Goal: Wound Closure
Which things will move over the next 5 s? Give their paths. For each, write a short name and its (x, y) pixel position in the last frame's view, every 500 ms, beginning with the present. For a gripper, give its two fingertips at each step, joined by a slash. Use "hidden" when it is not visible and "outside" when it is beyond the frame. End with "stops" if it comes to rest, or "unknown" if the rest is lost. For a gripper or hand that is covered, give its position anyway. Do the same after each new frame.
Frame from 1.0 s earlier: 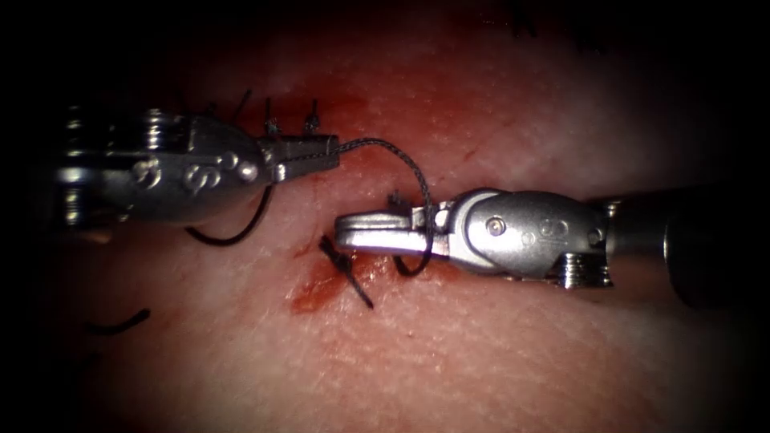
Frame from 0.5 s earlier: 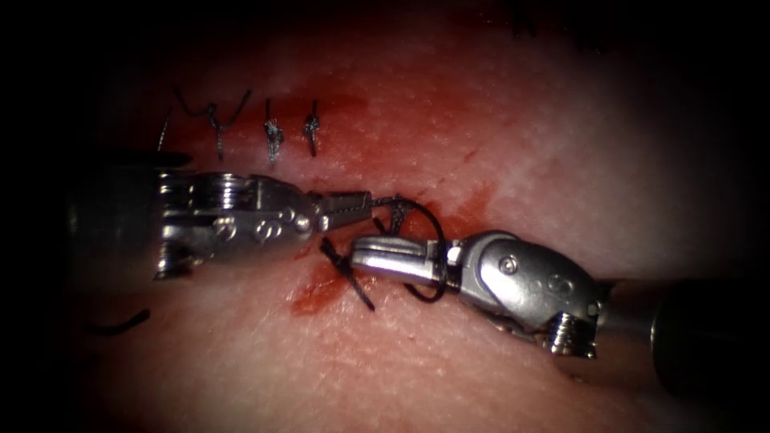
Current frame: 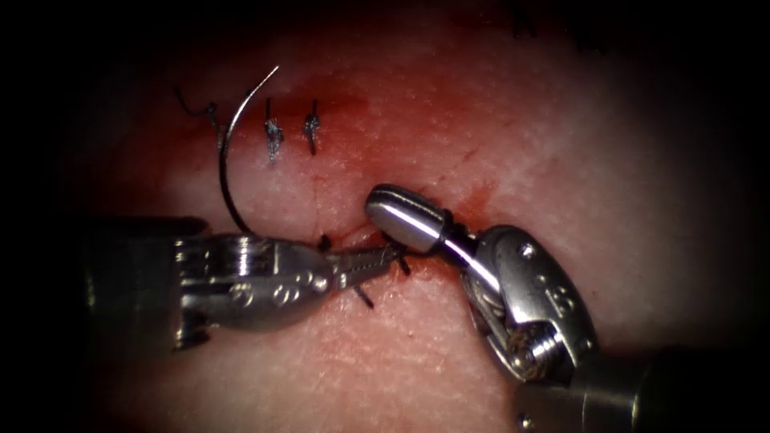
curved suture needle: (241, 149) (298, 145) (333, 143) (334, 143) (343, 141) (346, 58) hidden hidden hidden hidden hidden
long black suture thread: (367, 247) (387, 253) (400, 256) (401, 254) (403, 247) (355, 153) (351, 144) (348, 143) (340, 136) (331, 132) (321, 142)
left gripper: (389, 249)/(392, 267) (404, 259)/(408, 275) (414, 264)/(419, 280) (417, 262)/(421, 280) (392, 245)/(395, 265) (346, 95)/(349, 114) (333, 83)/(336, 99) (326, 75)/(328, 90) (326, 60)/(330, 78) (331, 49)/(336, 71) (351, 56)/(356, 82)
right gripper: (374, 189)/(367, 201) (405, 189)/(374, 211) (419, 190)/(375, 215) (409, 191)/(366, 213) (415, 192)/(405, 201) (389, 242)/(381, 253) (405, 239)/(398, 249) (413, 254)/(405, 263) (455, 232)/(428, 283) (476, 196)/(440, 280) (409, 132)/(395, 212)

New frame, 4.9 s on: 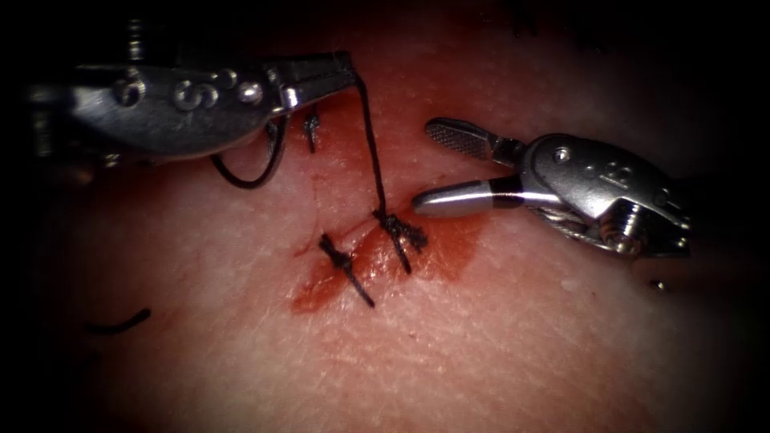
curved suture needle: hidden hidden hidden hidden hidden hidden (82, 286) (96, 277) (91, 271) stops
long black suture thread: (321, 142) (319, 142) (317, 147) (319, 157) (290, 223) (253, 303) (156, 416) (208, 379) (206, 374) stops
short black thread scrap: (118, 324) (118, 324) (118, 324) (118, 324) (118, 324) (118, 324) (118, 324) (103, 298) stops
left gripper: (350, 54)/(356, 81) (353, 61)/(357, 89) (356, 68)/(360, 96) (316, 98)/(322, 123) (258, 188)/(265, 208) (199, 291)/(205, 306) (220, 402)/(227, 410) (285, 367)/(290, 374) outside outside outside
right gripper: (426, 125)/(413, 204) (339, 158)/(324, 241) (308, 161)/(294, 238) (322, 135)/(310, 213) (394, 145)/(381, 222) (478, 165)/(463, 241) (540, 184)/(525, 259) (515, 198)/(497, 275) (508, 207)/(492, 284) (507, 190)/(497, 273) (507, 174)/(501, 263)

